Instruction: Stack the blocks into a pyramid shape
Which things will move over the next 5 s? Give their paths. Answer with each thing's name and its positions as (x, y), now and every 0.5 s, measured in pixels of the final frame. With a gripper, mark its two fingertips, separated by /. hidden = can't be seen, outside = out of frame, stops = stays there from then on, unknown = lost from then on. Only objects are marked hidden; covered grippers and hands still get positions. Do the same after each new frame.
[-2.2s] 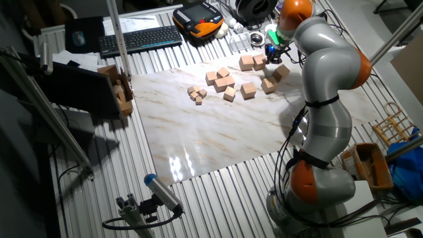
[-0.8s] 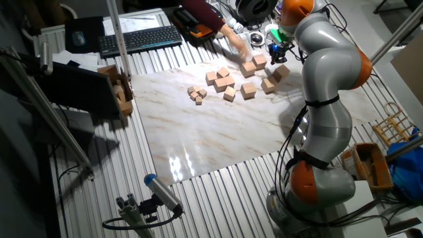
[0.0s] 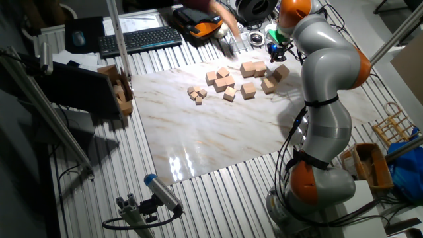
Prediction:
gripper: (271, 62)/(271, 62) (270, 63)/(270, 63) (269, 64)/(269, 64) (267, 64)/(267, 64) (266, 66)/(266, 66) (266, 66)/(266, 66) (266, 66)/(266, 66) (264, 65)/(264, 65) (258, 66)/(258, 66) (257, 65)/(259, 68) (254, 63)/(259, 72)

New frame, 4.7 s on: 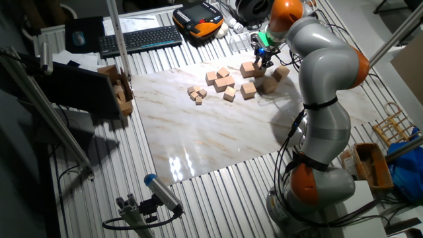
gripper: (255, 64)/(259, 69) (253, 61)/(260, 73) (253, 60)/(261, 73) (253, 60)/(261, 73) (252, 60)/(261, 73) (252, 60)/(261, 73) (250, 58)/(258, 71) (247, 59)/(254, 72) stops

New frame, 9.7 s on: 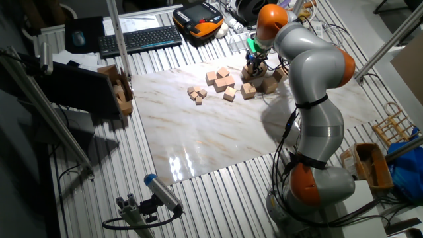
gripper: (247, 68)/(251, 76) (247, 68)/(251, 76) (247, 68)/(251, 76) (247, 67)/(251, 76) (246, 64)/(252, 77) (248, 63)/(254, 76) (248, 63)/(255, 76) (248, 60)/(254, 73) (246, 65)/(250, 72) (245, 68)/(246, 70) (242, 71)/(242, 71)

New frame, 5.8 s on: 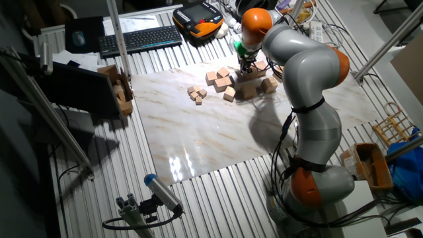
gripper: (241, 72)/(241, 72) (242, 72)/(242, 72) (242, 71)/(242, 71) (243, 71)/(243, 71) (242, 72)/(242, 72) (244, 67)/(244, 67) (247, 65)/(248, 66) (250, 61)/(253, 67) (251, 57)/(258, 69) stops

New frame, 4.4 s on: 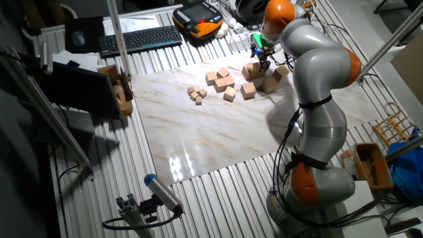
gripper: (252, 58)/(259, 71) (252, 59)/(258, 72) (252, 60)/(258, 73) (252, 61)/(258, 74) (252, 62)/(258, 75) (252, 63)/(258, 75) (252, 63)/(258, 75) (252, 64)/(257, 75) stops

